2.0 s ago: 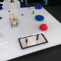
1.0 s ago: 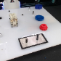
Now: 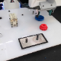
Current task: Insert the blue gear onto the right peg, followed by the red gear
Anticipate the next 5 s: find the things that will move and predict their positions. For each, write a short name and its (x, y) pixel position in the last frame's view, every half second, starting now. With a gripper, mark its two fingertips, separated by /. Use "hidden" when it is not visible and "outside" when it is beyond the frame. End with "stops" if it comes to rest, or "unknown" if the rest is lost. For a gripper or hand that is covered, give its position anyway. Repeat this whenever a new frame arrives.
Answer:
blue gear: (40, 18) (40, 18) (41, 18) (42, 18) (43, 16) (45, 15) (46, 16) (46, 20) (45, 27) (44, 32) (43, 35)
robot gripper: (38, 17)/(50, 15) (36, 20)/(48, 18) (37, 20)/(47, 19) (38, 20)/(46, 19) (39, 19)/(48, 17) (40, 18)/(50, 16) (41, 19)/(52, 17) (40, 23)/(52, 21) (38, 30)/(51, 28) (37, 36)/(50, 34) (36, 39)/(49, 36)

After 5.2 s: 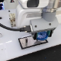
blue gear: (42, 36) (42, 35) (41, 35) (41, 34) (41, 33) (40, 34) (39, 34) (39, 35) (39, 35) (39, 35) (39, 35)
robot gripper: (36, 40)/(49, 37) (36, 39)/(48, 36) (35, 39)/(48, 36) (35, 38)/(48, 35) (34, 37)/(47, 34) (33, 38)/(46, 36) (33, 38)/(46, 36) (32, 39)/(45, 36) (33, 39)/(46, 36) (33, 39)/(46, 36) (33, 38)/(46, 36)

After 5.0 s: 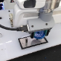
blue gear: (39, 35) (39, 35) (40, 34) (39, 35) (39, 37) (38, 38) (38, 38) stops
robot gripper: (33, 38)/(46, 36) (33, 39)/(46, 36) (34, 38)/(47, 35) (33, 39)/(46, 37) (32, 41)/(45, 38) (33, 40)/(47, 37) (33, 36)/(49, 33) (34, 32)/(52, 28) (37, 26)/(54, 23) (39, 25)/(54, 22) (39, 30)/(53, 27)

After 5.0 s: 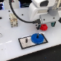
red gear: (44, 27) (44, 27) (44, 27) (47, 25) (49, 23) (49, 22) (45, 23) (44, 27) (43, 31) (41, 35) (42, 34)
robot gripper: (39, 30)/(53, 27) (39, 31)/(53, 28) (40, 31)/(51, 28) (43, 28)/(53, 26) (45, 26)/(54, 24) (45, 25)/(54, 23) (40, 27)/(50, 25) (39, 31)/(49, 29) (38, 35)/(48, 33) (37, 39)/(46, 37) (37, 38)/(47, 36)

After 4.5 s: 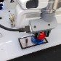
red gear: (41, 35) (42, 34) (42, 33) (41, 34) (41, 35) (40, 34) (40, 35) (40, 35) (40, 35) (41, 33) (40, 33)
robot gripper: (37, 39)/(46, 37) (37, 38)/(47, 36) (37, 37)/(47, 35) (36, 38)/(46, 36) (36, 38)/(45, 36) (36, 37)/(45, 35) (35, 38)/(45, 36) (35, 38)/(45, 36) (35, 38)/(45, 36) (36, 36)/(46, 34) (35, 37)/(45, 35)

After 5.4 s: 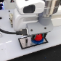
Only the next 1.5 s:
red gear: (39, 37) (39, 36) (38, 37) (38, 37)
robot gripper: (34, 40)/(43, 38) (34, 39)/(44, 37) (31, 42)/(45, 39) (31, 41)/(49, 38)

